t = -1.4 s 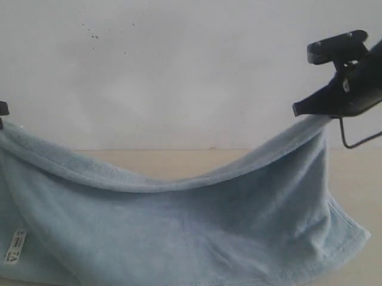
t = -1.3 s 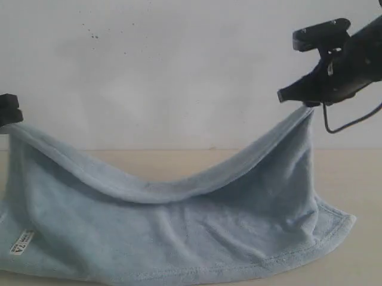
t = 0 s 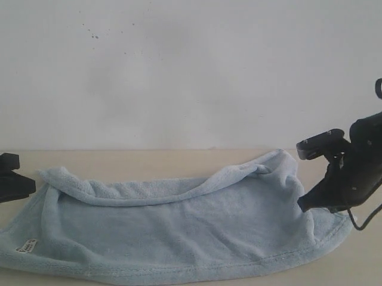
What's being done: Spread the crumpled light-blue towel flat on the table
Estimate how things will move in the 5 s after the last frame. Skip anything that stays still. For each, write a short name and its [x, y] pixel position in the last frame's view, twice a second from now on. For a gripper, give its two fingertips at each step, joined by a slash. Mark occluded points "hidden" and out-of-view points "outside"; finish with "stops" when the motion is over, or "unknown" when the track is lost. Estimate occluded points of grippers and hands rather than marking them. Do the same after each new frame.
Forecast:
light-blue towel: [176, 225] [189, 228] [201, 232] [209, 234] [210, 234] [211, 235] stops
robot's left gripper: [29, 190]/[34, 187] [31, 187]/[37, 183] [32, 183]/[37, 179] [40, 185]/[48, 180] [58, 217]/[67, 212] [50, 238]/[60, 233] [45, 247]/[56, 242] [32, 259]/[46, 254] [5, 259]/[37, 250] [13, 280]/[45, 272] [30, 277]/[33, 276]
robot's right gripper: [330, 207]/[331, 207] [319, 225]/[319, 225] outside outside outside [322, 247]/[323, 247] [273, 253]/[273, 253] [274, 264]/[274, 264] [273, 267]/[273, 267] stops

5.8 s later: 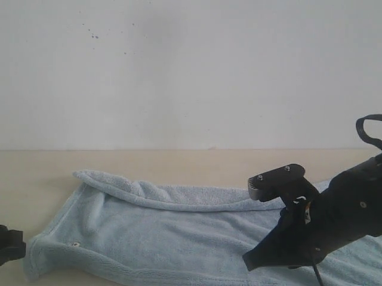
light-blue towel: [214, 235] [214, 235] [214, 235] [212, 240] [211, 245] stops
robot's left gripper: outside/[24, 250] [16, 262]/[43, 256] [28, 265]/[47, 259] [48, 278]/[50, 277] outside outside/[6, 244] [32, 223]/[53, 211] [43, 210]/[61, 199] [48, 216]/[64, 204] [55, 218]/[71, 208] [67, 200]/[69, 199]
robot's right gripper: [275, 257]/[275, 257] [274, 256]/[275, 256] [272, 255]/[273, 255] [272, 258]/[273, 258] [273, 260]/[274, 260] [270, 258]/[270, 258] [266, 251]/[266, 251] [260, 238]/[260, 238] [259, 234]/[259, 234] [258, 233]/[258, 233] [258, 231]/[258, 231]

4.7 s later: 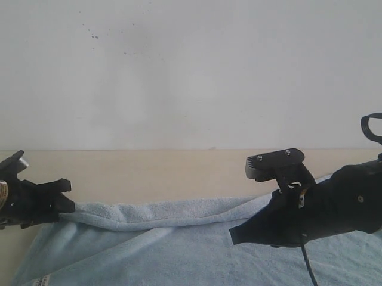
light-blue towel: [210, 247] [210, 247] [210, 247] [210, 246] [211, 243] [212, 242] [212, 242] [212, 242] [212, 242] [212, 242] [210, 235]
robot's left gripper: [59, 217]/[75, 207] [69, 184]/[71, 183] [75, 175]/[77, 174] [73, 152]/[74, 151] [73, 152]/[75, 151] [73, 151]/[75, 150] [75, 150]/[76, 150] [81, 160]/[82, 160] [83, 162]/[85, 161] stops
robot's right gripper: [258, 233]/[258, 233] [256, 228]/[257, 228] [239, 232]/[239, 232] [214, 230]/[214, 230] [209, 210]/[209, 210] [207, 204]/[207, 203] [221, 134]/[222, 134] [219, 189]/[219, 189] [212, 209]/[212, 209] [210, 208]/[210, 208] [210, 153]/[210, 153]

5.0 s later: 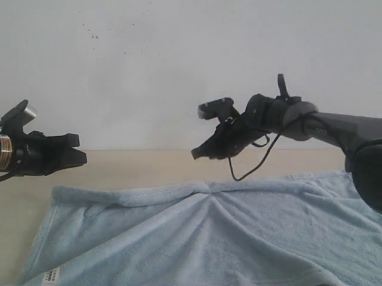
robot's left gripper: [84, 159]/[86, 158] [86, 161]/[87, 161] [105, 156]/[106, 156] [83, 204]/[84, 204] [70, 244]/[72, 244] [72, 246]/[73, 246] [71, 245]/[73, 246] [71, 245]/[73, 246] [69, 245]/[71, 245] [57, 186]/[59, 186] [92, 170]/[94, 170]
robot's right gripper: [210, 153]/[210, 153] [255, 167]/[255, 167] [329, 208]/[329, 208] [377, 276]/[377, 276] outside outside outside outside outside outside outside

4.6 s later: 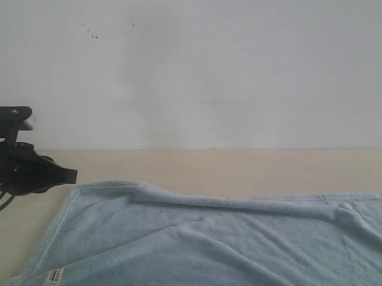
light-blue towel: [209, 242] [209, 242] [209, 242] [204, 240] [197, 237] stops
robot's left gripper: [64, 178]/[66, 178] [94, 177]/[96, 177] [92, 189]/[94, 189] [71, 197]/[72, 197] [48, 178]/[50, 178] [83, 149]/[85, 149] [116, 146]/[117, 146] [123, 147]/[124, 147] [132, 149]/[134, 148] [136, 170]/[137, 170] [137, 172]/[138, 172]
robot's right gripper: outside outside outside outside outside outside [340, 182]/[340, 182] [335, 192]/[335, 192] [334, 192]/[335, 192] [355, 187]/[355, 187] [351, 182]/[351, 182]

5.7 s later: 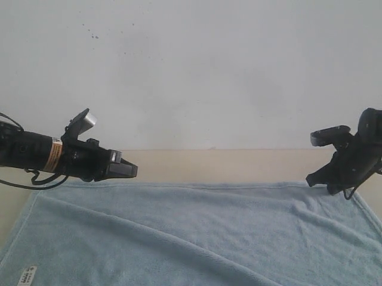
robot's left gripper: [137, 172]/[138, 172] [137, 172]/[138, 172] [140, 173]/[141, 173] [133, 163]/[134, 163] [95, 133]/[96, 133] [5, 114]/[7, 114] outside outside outside outside outside
robot's right gripper: [330, 192]/[330, 192] [355, 192]/[355, 192] [363, 183]/[363, 183] [358, 154]/[358, 154] outside outside outside outside outside outside outside

